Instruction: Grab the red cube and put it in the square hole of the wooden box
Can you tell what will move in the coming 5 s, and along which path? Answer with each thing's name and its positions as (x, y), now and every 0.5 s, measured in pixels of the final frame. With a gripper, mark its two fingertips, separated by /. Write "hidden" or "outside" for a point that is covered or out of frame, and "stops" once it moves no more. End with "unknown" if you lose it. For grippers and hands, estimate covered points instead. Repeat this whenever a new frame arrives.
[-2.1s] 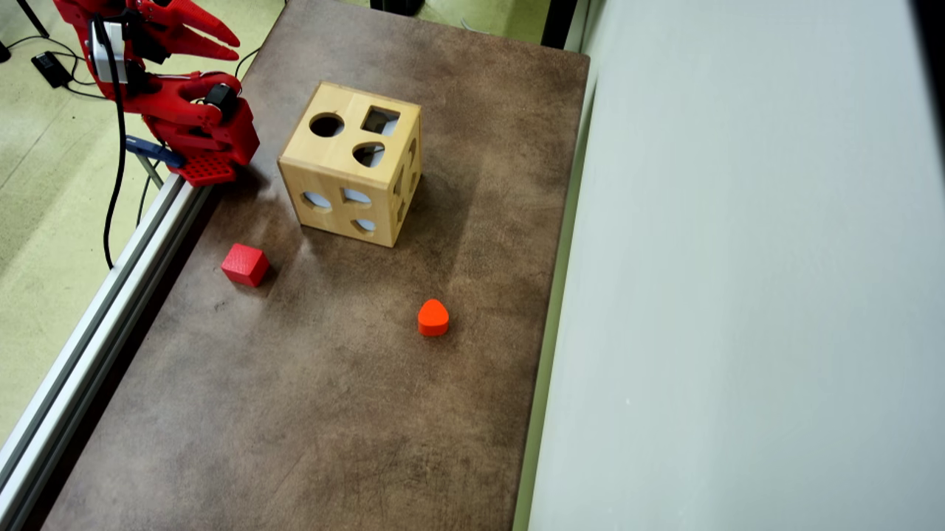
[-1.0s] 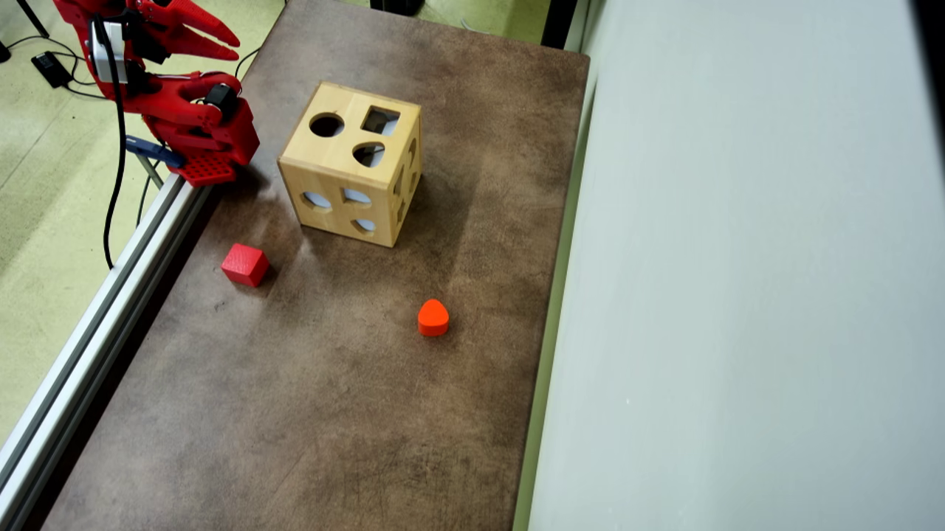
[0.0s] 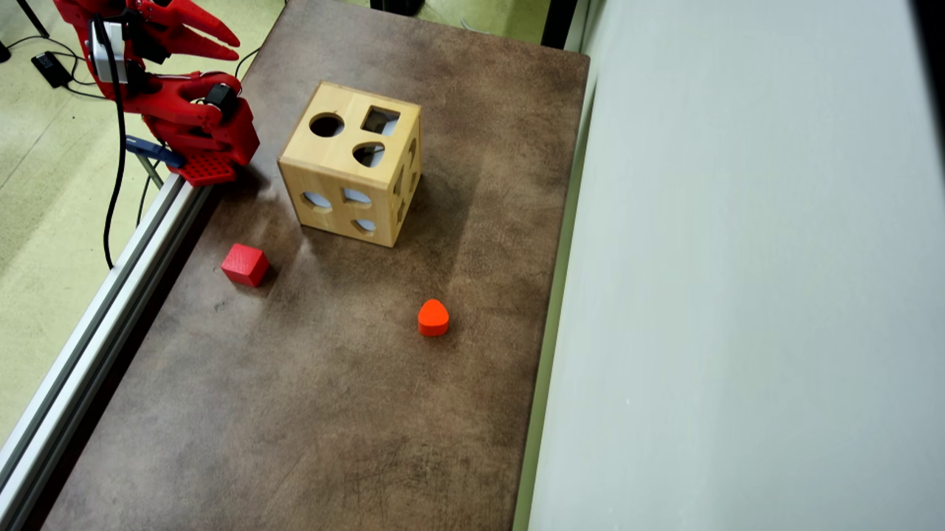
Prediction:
gripper: (244, 63)/(245, 58) (252, 69)/(254, 64) (267, 101)/(273, 97) (227, 171)/(236, 173) (224, 221)/(231, 223) (230, 222)/(248, 229) (231, 246)/(253, 253) (226, 247)/(247, 256) (215, 247)/(243, 263) (217, 247)/(248, 261) (221, 258)/(251, 272)

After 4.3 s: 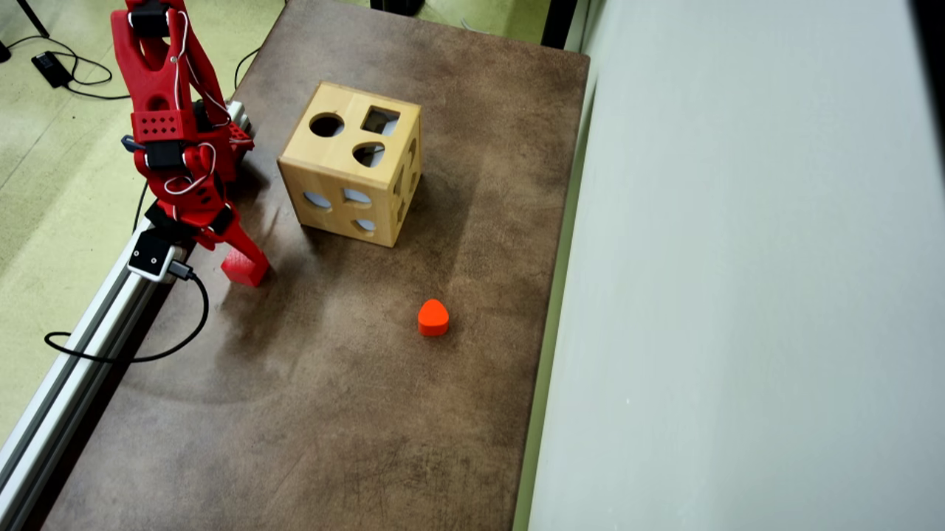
red cube: (245, 265) (245, 265) (245, 265) (244, 265) (243, 265) (241, 264) (241, 264) (232, 265) (222, 232) (263, 188) (305, 144)
gripper: (216, 247)/(247, 261) (219, 250)/(250, 265) (227, 257)/(259, 270) (230, 254)/(261, 267) (230, 254)/(261, 267) (230, 254)/(249, 262) (230, 254)/(248, 262) (222, 259)/(241, 266) (214, 223)/(228, 233) (262, 151)/(279, 155) (304, 126)/(322, 129)

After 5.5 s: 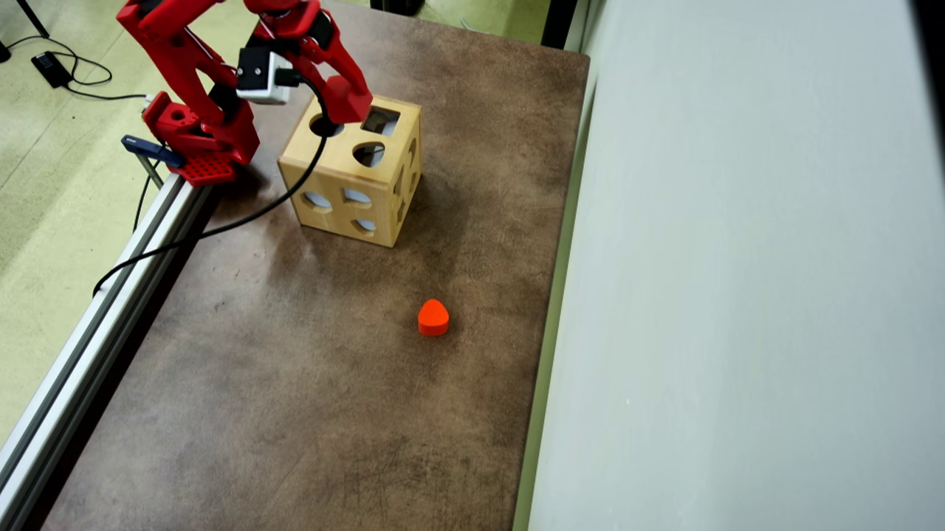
red cube: (347, 100) (359, 93) (371, 86) (378, 93) (375, 109) stops
gripper: (331, 101)/(351, 103) (344, 103)/(365, 105) (359, 82)/(381, 81) (363, 91)/(385, 92) (361, 104)/(381, 107) (360, 103)/(381, 107) (361, 101)/(383, 104) (358, 106)/(379, 111) stops

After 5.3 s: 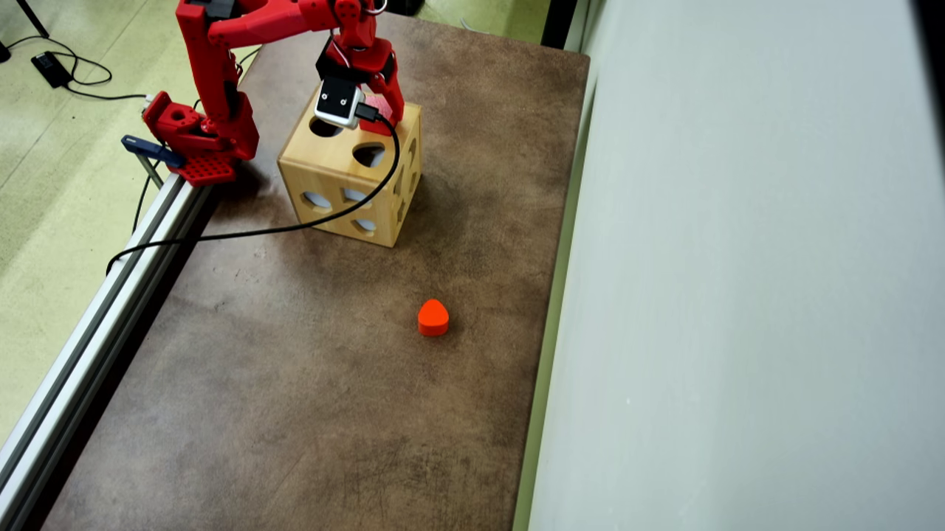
gripper: (363, 113)/(383, 120) (363, 115)/(384, 120) (363, 109)/(390, 114) (329, 49)/(342, 43) (278, 39)/(279, 38) (250, 52)/(250, 51) (238, 55)/(238, 54) stops

